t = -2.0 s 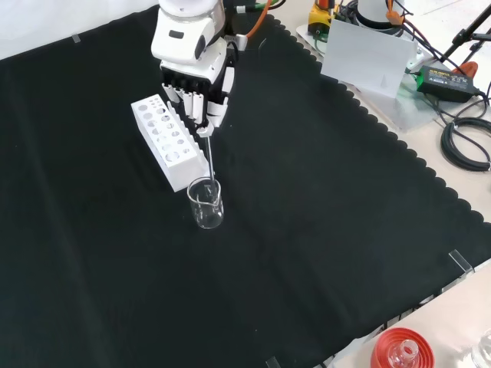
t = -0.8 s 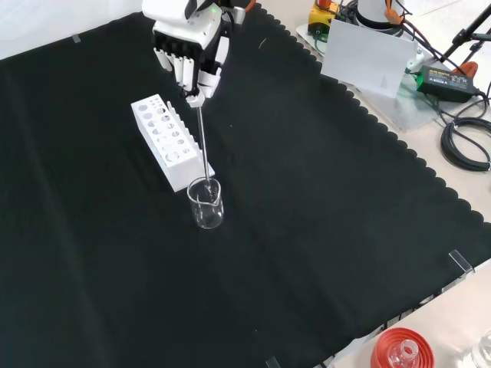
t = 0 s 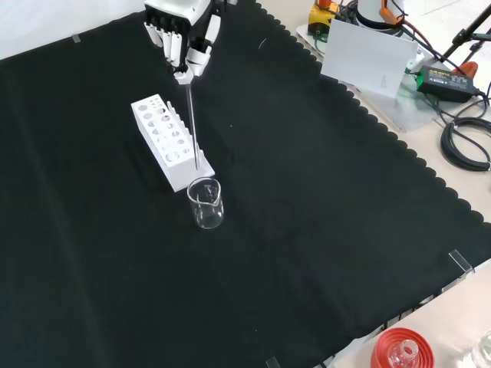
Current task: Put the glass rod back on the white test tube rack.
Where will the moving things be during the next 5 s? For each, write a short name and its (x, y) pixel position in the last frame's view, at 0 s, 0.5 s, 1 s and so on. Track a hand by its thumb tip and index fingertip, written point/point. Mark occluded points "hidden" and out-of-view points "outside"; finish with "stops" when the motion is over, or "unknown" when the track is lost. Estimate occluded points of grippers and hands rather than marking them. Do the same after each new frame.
glass rod: (192, 120) (181, 99) (171, 78) (161, 59) (158, 47) (156, 34) (158, 28) (161, 35) (160, 43) (160, 49) (159, 56)
white five-fingered robot hand: (193, 71)/(184, 80) (182, 49)/(173, 57) (172, 27)/(162, 34) (163, 6)/(152, 11) (160, 0)/(149, 1) (158, 0)/(148, 0) (160, 0)/(149, 0) (163, 0)/(152, 0) (161, 0)/(151, 1) (160, 2)/(150, 6) (159, 10)/(149, 15)

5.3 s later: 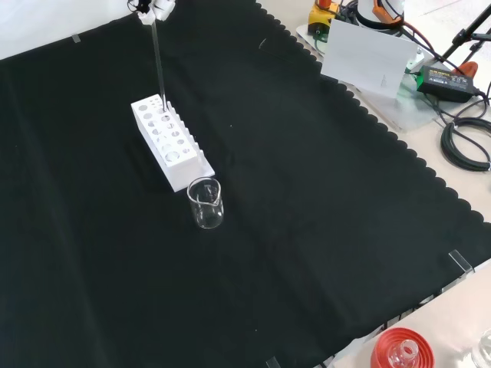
glass rod: (159, 61) (160, 66) (161, 71) (161, 75) (158, 81) (156, 91) (156, 96) (157, 99) (158, 104) (159, 108) (159, 109)
white five-fingered robot hand: (158, 15)/(148, 21) (158, 21)/(147, 26) (160, 25)/(150, 31) (159, 29)/(150, 34) (156, 37)/(146, 42) (151, 48)/(141, 54) (150, 54)/(140, 61) (151, 60)/(142, 66) (152, 66)/(143, 73) (153, 74)/(143, 80) (154, 73)/(140, 80)

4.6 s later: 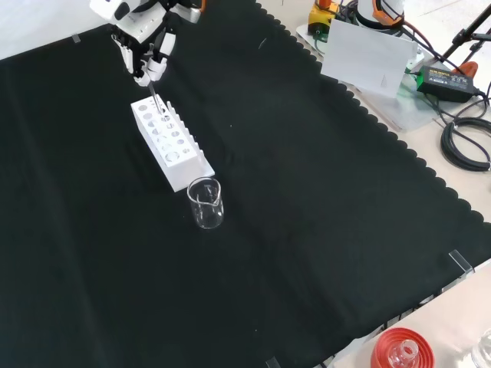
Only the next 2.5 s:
white five-fingered robot hand: (153, 75)/(143, 81) (154, 73)/(140, 80) (158, 69)/(132, 77) (160, 55)/(126, 63) (159, 37)/(123, 42) (159, 25)/(120, 29)

